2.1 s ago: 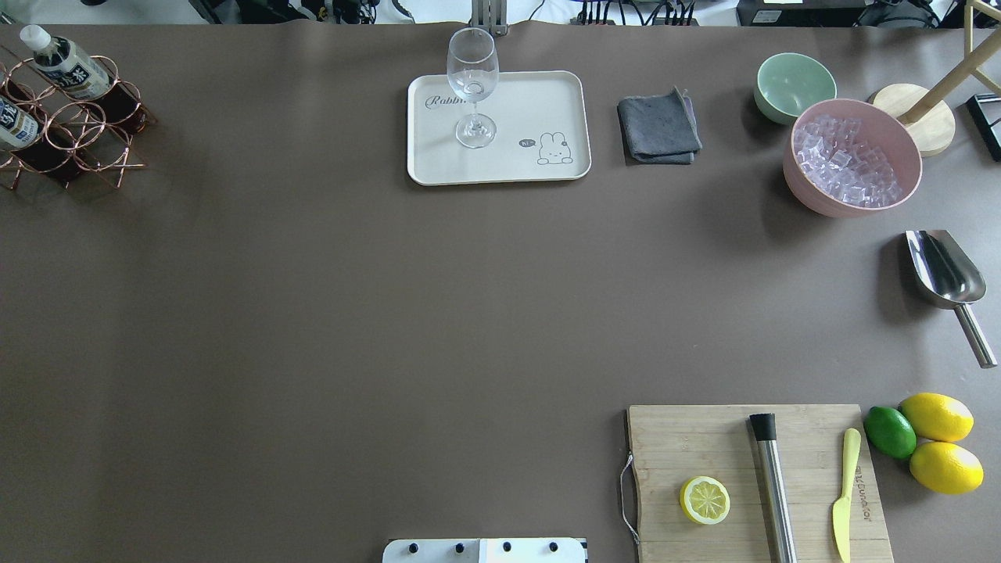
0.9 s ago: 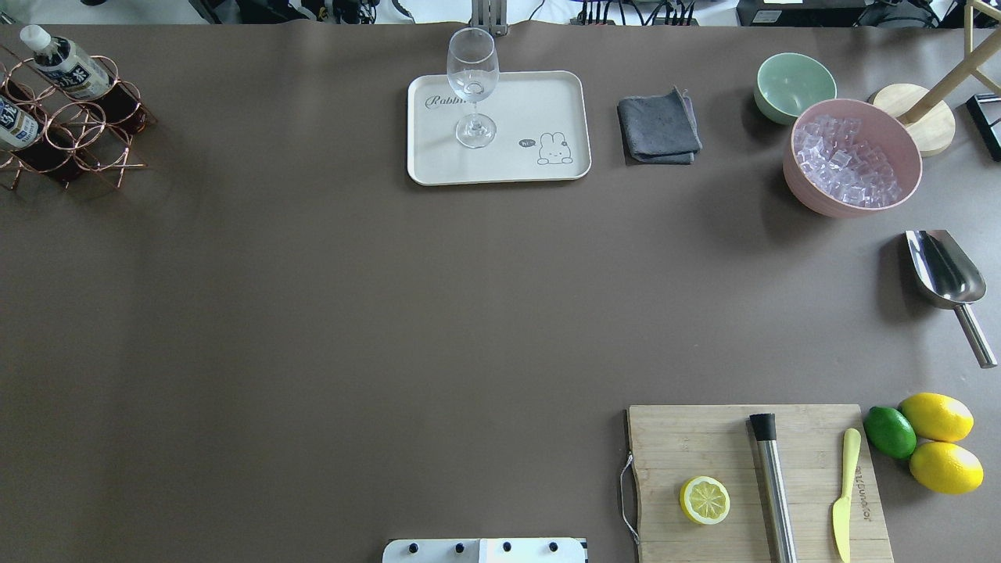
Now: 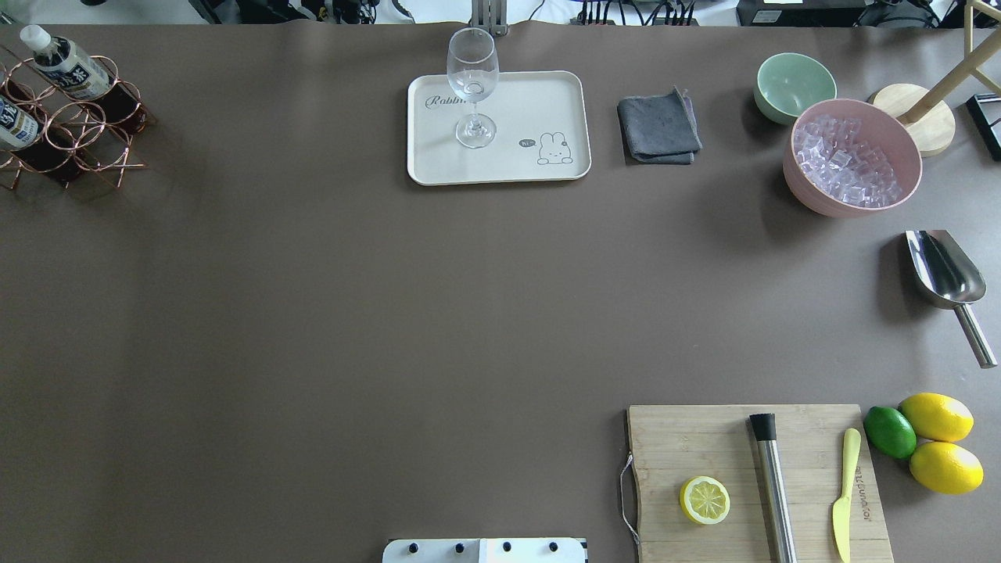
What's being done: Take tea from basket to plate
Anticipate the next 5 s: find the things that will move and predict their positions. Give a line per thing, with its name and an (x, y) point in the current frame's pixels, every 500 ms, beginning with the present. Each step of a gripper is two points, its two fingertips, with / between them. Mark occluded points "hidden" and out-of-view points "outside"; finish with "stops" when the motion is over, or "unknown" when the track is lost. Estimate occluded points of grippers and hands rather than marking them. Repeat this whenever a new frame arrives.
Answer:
robot's right gripper: outside outside outside outside (914, 200)/(963, 185) (805, 198)/(846, 173) (704, 186)/(738, 153) (635, 183)/(662, 144) (637, 185)/(652, 137) (609, 203)/(619, 143) (607, 219)/(612, 156)

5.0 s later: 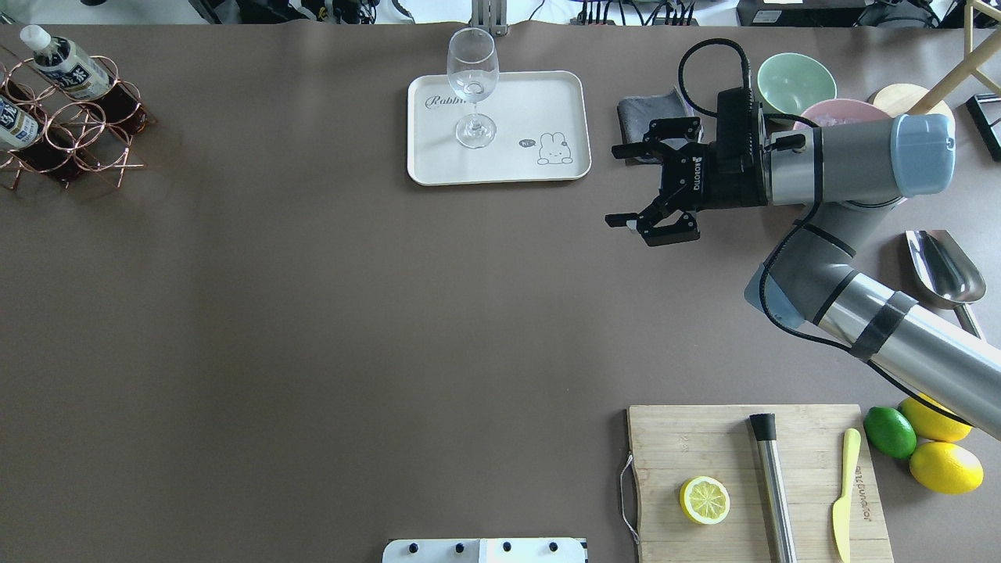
copper wire basket: (50, 119) (50, 119) (46, 120) (62, 135) (148, 170) (258, 204) (373, 238) (425, 256) (427, 261) stops
tea bottle with white cap: (86, 81) (86, 81) (89, 78) (105, 88) (207, 116) (321, 151) (432, 190) (483, 211) (484, 217) (486, 223) (486, 225)
tea bottle with white cap: (23, 135) (23, 135) (20, 134) (31, 150) (133, 184) (252, 221) (369, 261) (422, 281) (424, 286) stops
tea bottle with white cap: hidden hidden hidden hidden (97, 142) (180, 169) (298, 208) (352, 228) (355, 232) (358, 237) (358, 240)
robot's left gripper: outside outside outside outside (15, 58)/(12, 39) (221, 107)/(219, 87) (360, 168)/(357, 148) (401, 189)/(398, 170) (410, 194)/(406, 175) stops
robot's right gripper: (606, 218)/(612, 155) (606, 211)/(613, 149) (599, 197)/(608, 135) (598, 200)/(606, 137) (599, 202)/(607, 140) (604, 204)/(612, 141) (608, 205)/(615, 142) (609, 205)/(617, 142) (613, 206)/(621, 144) (626, 214)/(634, 151) (620, 220)/(626, 157)

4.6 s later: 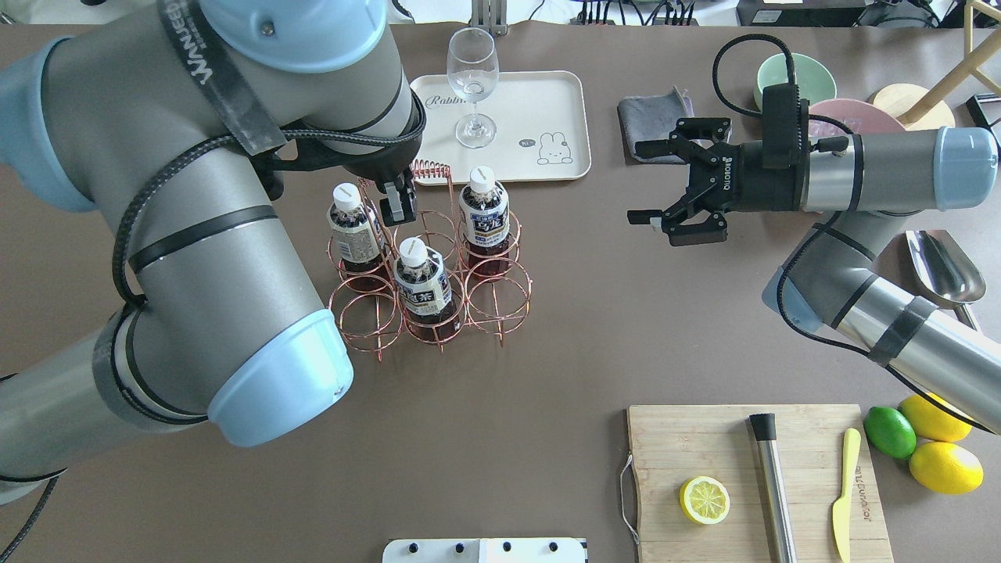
tea bottle with white cap: (486, 224) (486, 225) (486, 227) (486, 228) (486, 228) (486, 228) (487, 228) (487, 219) (484, 201) (497, 141) (521, 64)
robot's right gripper: (626, 214)/(634, 151) (618, 222)/(624, 159) (593, 232)/(601, 169) (522, 231)/(536, 170) (475, 228)/(493, 169) (471, 224)/(490, 167) (460, 213)/(478, 163) (461, 189)/(469, 170) (459, 168)/(468, 148) (462, 105)/(472, 85) outside

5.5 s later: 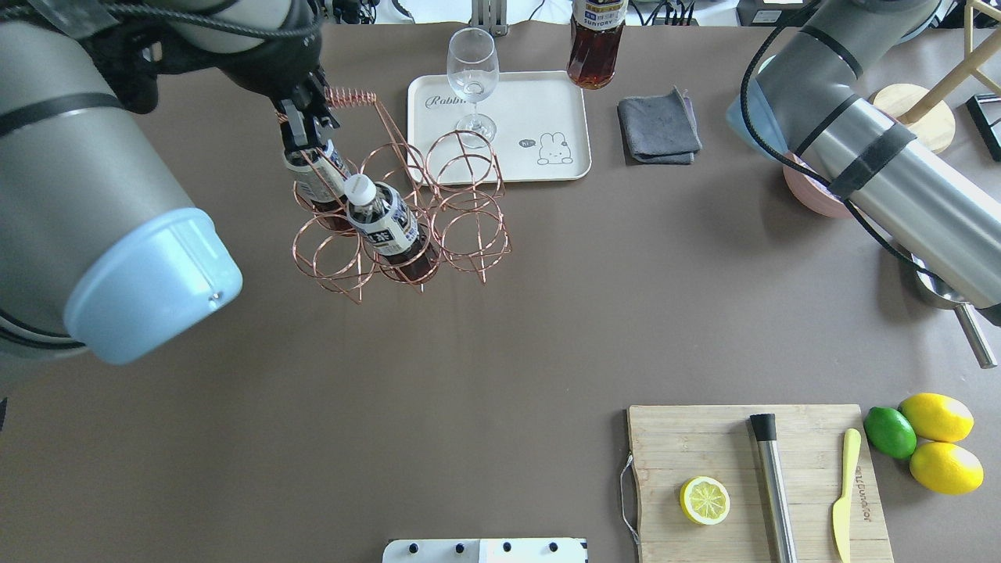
copper wire basket: (399, 203) (323, 152) (238, 135) (134, 108) (56, 75) (20, 93) (7, 109) (9, 100) (20, 93) (33, 88) (48, 88)
tea bottle with white cap: (597, 27) (597, 56) (573, 88) (557, 108) (552, 110) stops
tea bottle with white cap: (391, 230) (315, 176) (224, 153) (113, 123) (31, 100) (6, 134) (2, 159) (5, 143) (11, 125) (16, 110) (23, 106)
tea bottle with white cap: (321, 178) (239, 120) (149, 92) (78, 81) hidden hidden hidden hidden hidden hidden hidden
robot's left gripper: (328, 127)/(325, 106) (225, 42)/(222, 20) (139, 32)/(136, 10) outside outside outside outside outside outside outside outside
robot's right gripper: outside outside (553, 51)/(568, 37) (547, 61)/(562, 47) (544, 60)/(560, 45) (537, 69)/(578, 35) (544, 67)/(584, 31) (579, 70)/(615, 33) (641, 87)/(678, 59) (723, 103)/(766, 88) (864, 133)/(914, 122)

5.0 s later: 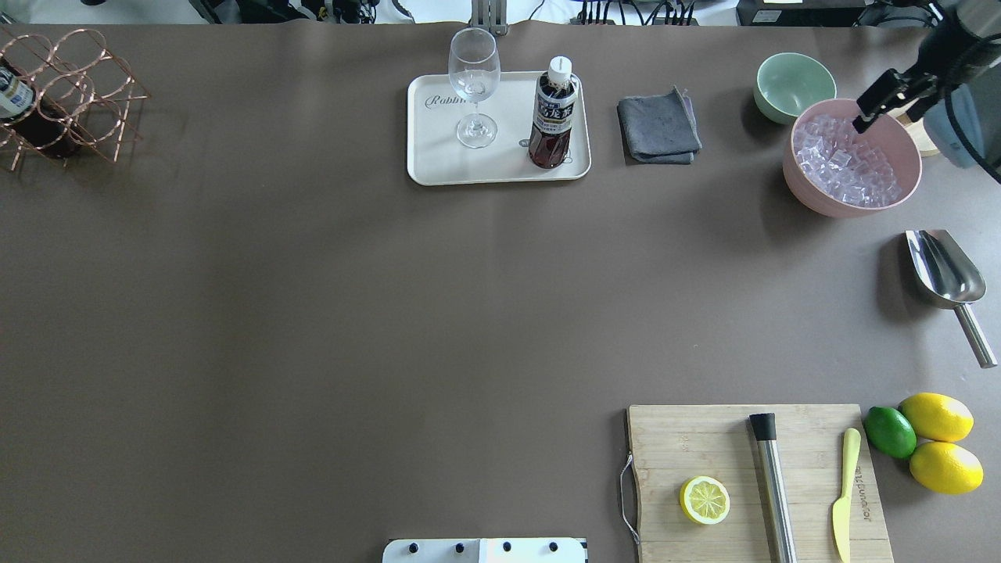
copper wire basket: (47, 88) (63, 98) stops
robot's right gripper: (855, 129)/(905, 118) (968, 186)/outside (973, 192)/outside outside outside outside outside stops

